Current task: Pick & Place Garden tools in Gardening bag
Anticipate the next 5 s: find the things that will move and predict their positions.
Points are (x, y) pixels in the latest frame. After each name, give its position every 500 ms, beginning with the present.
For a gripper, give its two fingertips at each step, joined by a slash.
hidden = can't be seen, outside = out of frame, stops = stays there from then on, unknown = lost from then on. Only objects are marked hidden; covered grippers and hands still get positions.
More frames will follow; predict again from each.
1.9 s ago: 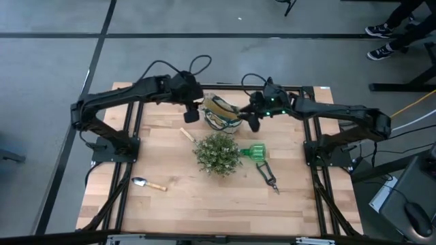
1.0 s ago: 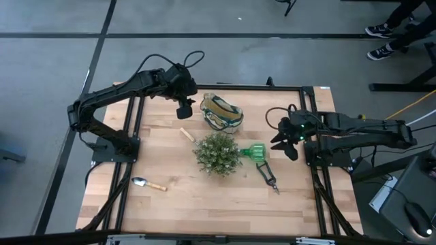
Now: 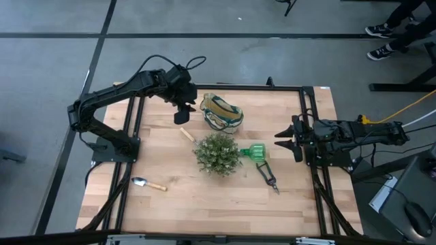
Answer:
wooden-handled hand rake: (191, 138) (191, 138) (191, 138) (191, 138) (192, 138) (193, 134) (189, 127) (181, 110) (185, 86) (185, 69) (183, 61)
robot's left gripper: (195, 105)/(195, 111) (188, 117)/(187, 123) (187, 128)/(185, 134) (188, 132)/(185, 137) (191, 134)/(189, 139) (187, 135)/(187, 138) (183, 128)/(183, 130) (180, 112)/(181, 115) (181, 91)/(182, 93) (184, 73)/(186, 76) (185, 68)/(186, 70)

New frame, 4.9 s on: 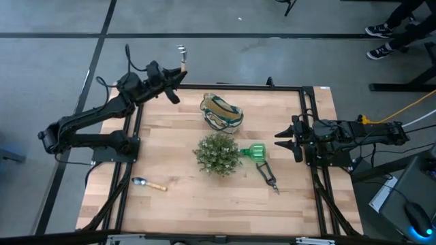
wooden-handled hand rake: (183, 61) (183, 62) (201, 71) (220, 79) (235, 88) (233, 95) (229, 102) (224, 107) stops
robot's left gripper: (185, 69)/(186, 71) (186, 72)/(188, 74) (206, 85)/(207, 88) (227, 89)/(227, 92) (232, 92)/(232, 95) (229, 97)/(229, 100) (224, 100)/(223, 103) (212, 101)/(211, 103) (217, 103)/(216, 106) stops

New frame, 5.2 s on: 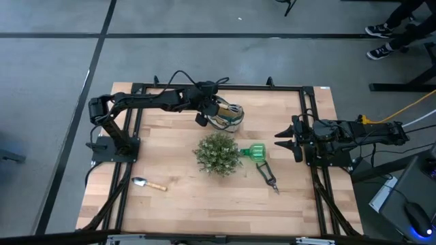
robot's left gripper: (220, 103)/(219, 106) (220, 100)/(219, 105) (220, 98)/(219, 107) (215, 97)/(214, 105) (203, 102)/(204, 111) (187, 128)/(187, 137) (176, 139)/(174, 147) (165, 155)/(161, 163) (154, 169)/(150, 176) (156, 181)/(152, 189) (159, 179)/(157, 187)

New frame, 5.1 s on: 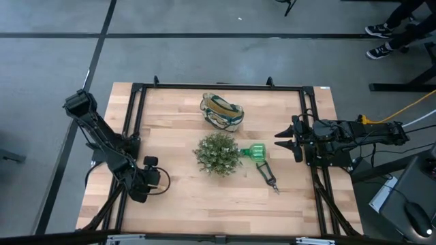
wooden-handled trowel: (149, 184) (149, 184) (149, 184) (149, 184) (153, 181) (158, 178) (160, 176) hidden hidden hidden (172, 148)
robot's left gripper: (160, 179)/(157, 187) (161, 181)/(158, 189) (163, 182)/(161, 190) (164, 186)/(163, 189) (166, 186)/(165, 189) (172, 179)/(172, 182) (178, 170)/(178, 173) (181, 160)/(181, 163) (183, 151)/(184, 154) (185, 145)/(186, 147) (184, 139)/(186, 142)

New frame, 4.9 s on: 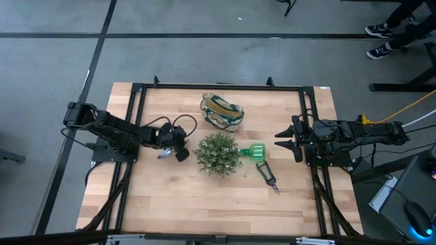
wooden-handled trowel: (172, 149) (175, 142) (180, 131) (190, 111) (203, 87) (209, 80) (213, 79) (220, 89) (228, 101) (227, 106) (226, 106)
robot's left gripper: (185, 140)/(186, 142) (186, 134)/(188, 136) (192, 121)/(194, 123) (202, 100)/(204, 103) (210, 73)/(212, 76) (214, 61)/(216, 65) (215, 61)/(217, 64) (229, 75)/(230, 78) (240, 91)/(240, 94) (240, 97)/(240, 101) (238, 99)/(238, 102)

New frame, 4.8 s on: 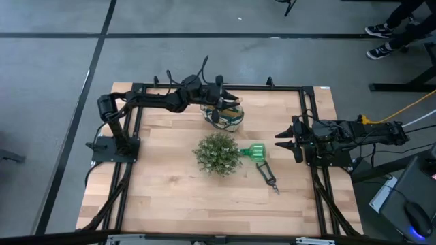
robot's left gripper: (240, 100)/(240, 103) (235, 99)/(235, 102) (234, 100)/(234, 103) (234, 100)/(234, 104) (235, 100)/(235, 105) (227, 84)/(227, 89) (208, 71)/(209, 74) (199, 91)/(199, 92) (185, 101)/(185, 102) (178, 109)/(178, 109) (178, 110)/(178, 110)

